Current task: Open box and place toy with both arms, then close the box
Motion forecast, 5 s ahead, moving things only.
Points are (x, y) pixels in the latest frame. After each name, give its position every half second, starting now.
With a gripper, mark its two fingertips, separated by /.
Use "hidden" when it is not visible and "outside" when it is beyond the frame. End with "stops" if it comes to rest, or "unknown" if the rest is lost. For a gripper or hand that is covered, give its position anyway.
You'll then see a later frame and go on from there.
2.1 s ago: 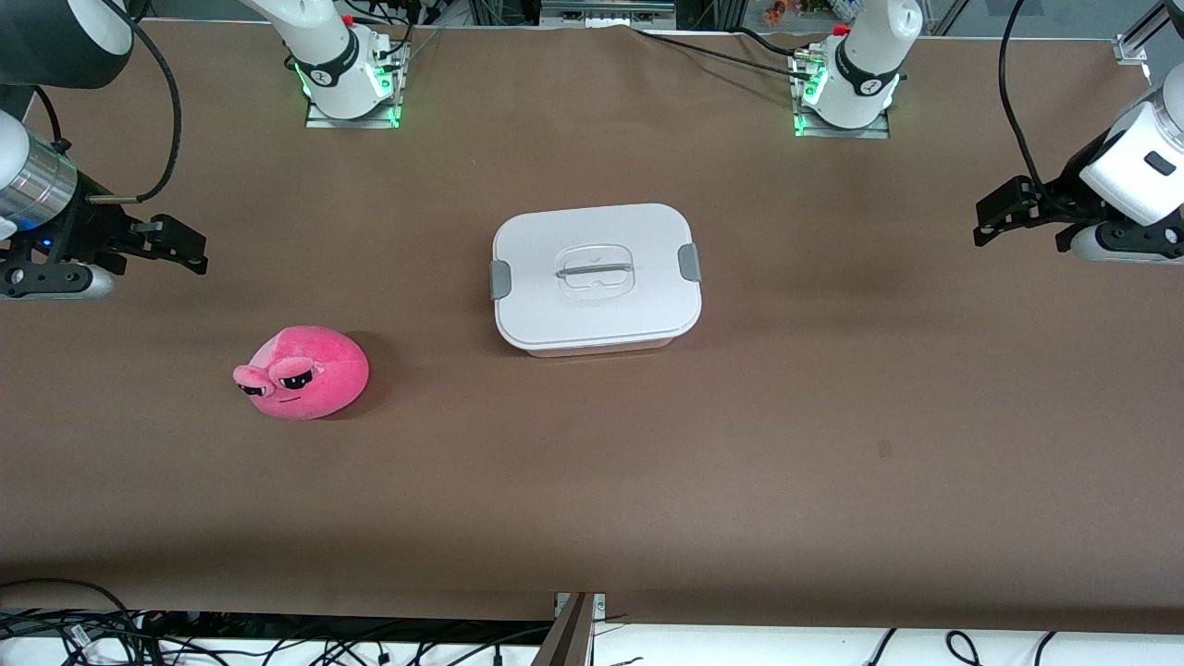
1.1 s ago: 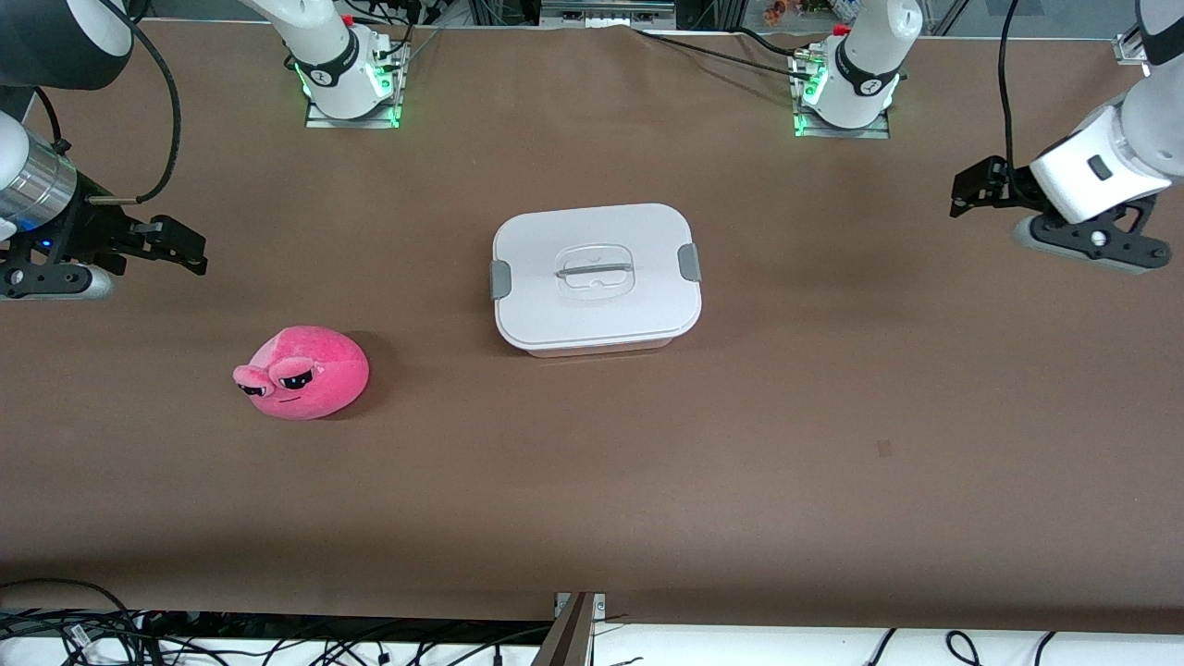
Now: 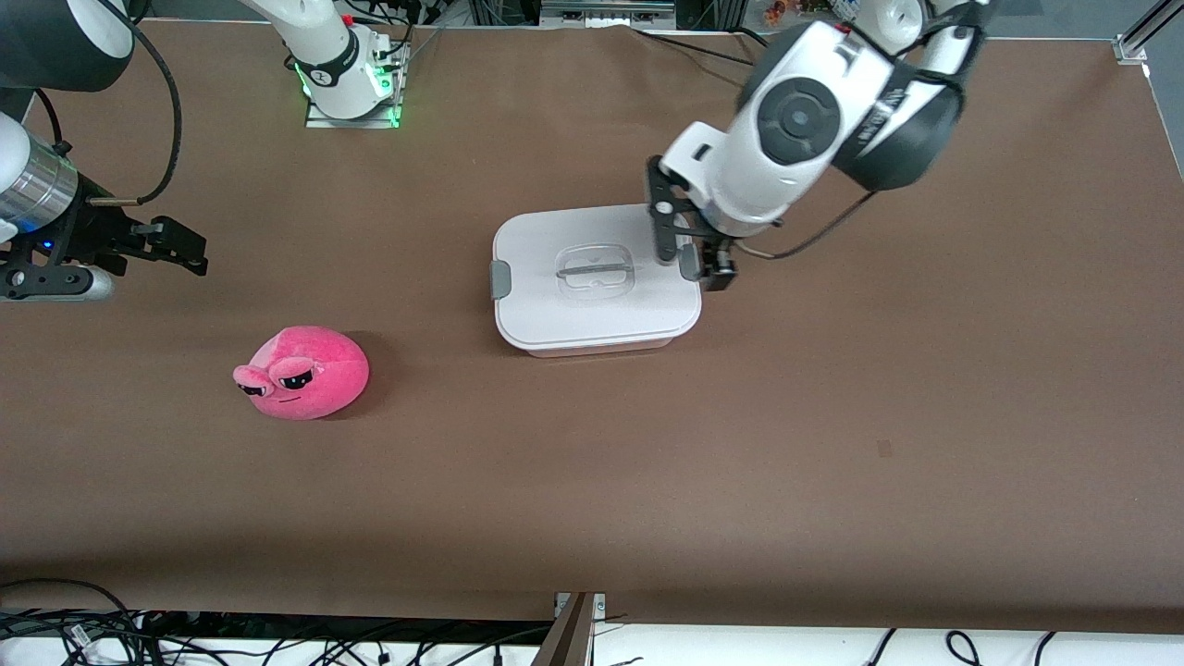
white box lid with handle: (596, 274) (596, 274) (596, 274) (596, 274) (596, 274) (596, 274) (622, 269) (703, 261) (780, 261) (848, 278) (916, 295)
pink plush toy: (303, 372) (303, 372) (303, 372) (303, 372) (303, 372) (303, 372) (304, 372) (305, 372) (320, 366) (365, 348) (411, 330)
robot's left gripper: (699, 214)/(707, 274) (619, 237)/(623, 293) (584, 234)/(588, 287) (588, 236)/(591, 278) (588, 255)/(589, 263) (589, 260)/(590, 264) (590, 255)/(590, 259) (646, 239)/(647, 244) (808, 260)/(809, 265) (940, 293)/(940, 297) (961, 297)/(962, 302)
robot's right gripper: (126, 268)/(200, 268) (127, 268)/(201, 268) (127, 268)/(201, 269) (129, 269)/(202, 270) (169, 283)/(239, 278) (243, 331)/(300, 320) (252, 345)/(305, 331) (267, 353)/(300, 344) (281, 353)/(285, 352) (277, 367)/(280, 365) (344, 342)/(348, 339)

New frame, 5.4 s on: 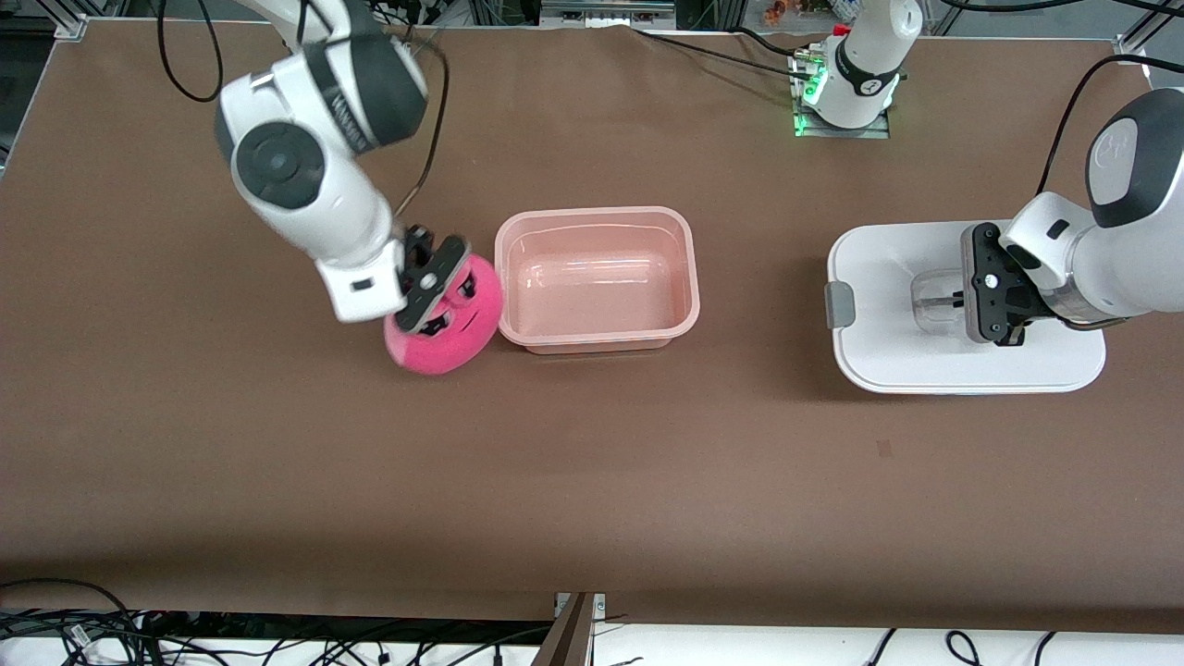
white box lid with handle: (966, 307) (965, 307) (964, 307) (962, 307) (957, 307) (950, 307) (937, 304) (831, 281) (691, 273) (612, 280) (600, 282)
pink plush toy: (444, 316) (485, 299) (526, 282) (558, 280) (577, 288) (600, 287) (616, 287) (620, 287) hidden hidden hidden
robot's left gripper: (962, 299)/(962, 304) (960, 299)/(961, 304) (960, 299)/(960, 304) (957, 299)/(957, 304) (955, 299)/(955, 304) (950, 299)/(950, 304) (940, 298)/(940, 303) (828, 269)/(828, 273) (675, 256)/(674, 260) (595, 270)/(595, 274) (597, 274)/(597, 278)
robot's right gripper: (416, 292)/(419, 288) (500, 236)/(501, 232) (529, 231)/(529, 227) (543, 258)/(543, 255) (568, 282)/(568, 271) (608, 297)/(619, 258) (546, 333)/(576, 288) (368, 363)/(427, 322) (187, 281)/(260, 258) (153, 221)/(227, 213) (132, 233)/(206, 228)

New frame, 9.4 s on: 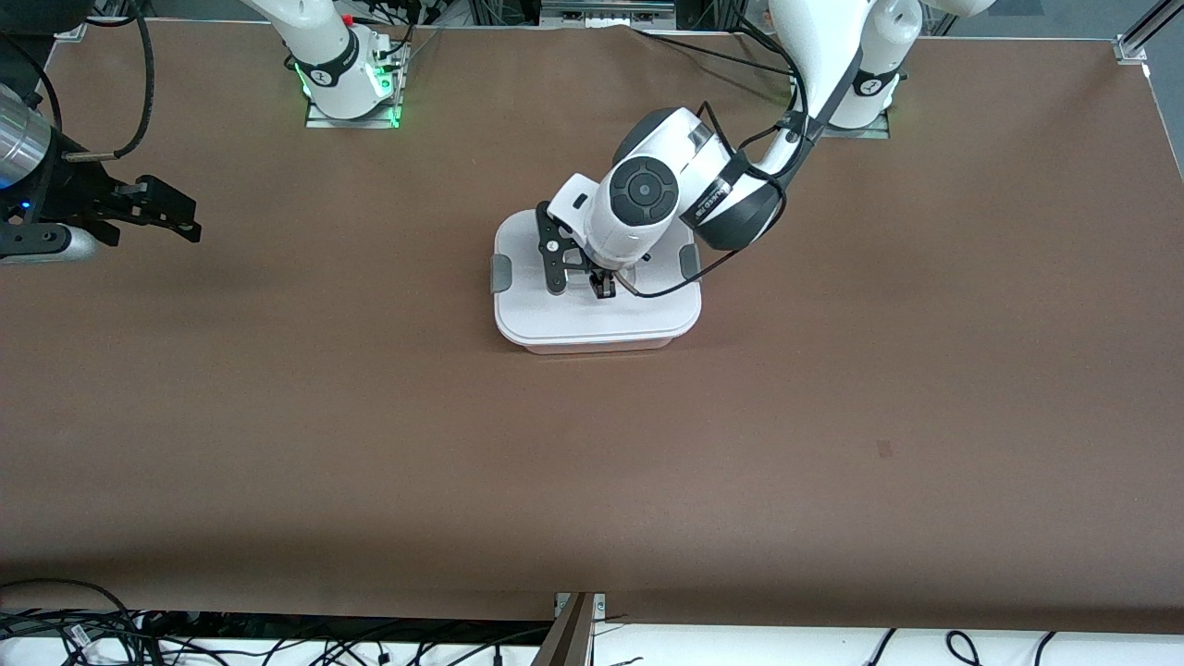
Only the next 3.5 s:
robot's left gripper: (591, 265)/(592, 269) (590, 269)/(591, 273) (589, 266)/(591, 275) (589, 221)/(605, 270) (724, 206)/(773, 256) (916, 220)/(989, 254) (970, 223)/(1048, 238) (978, 233)/(1054, 231)

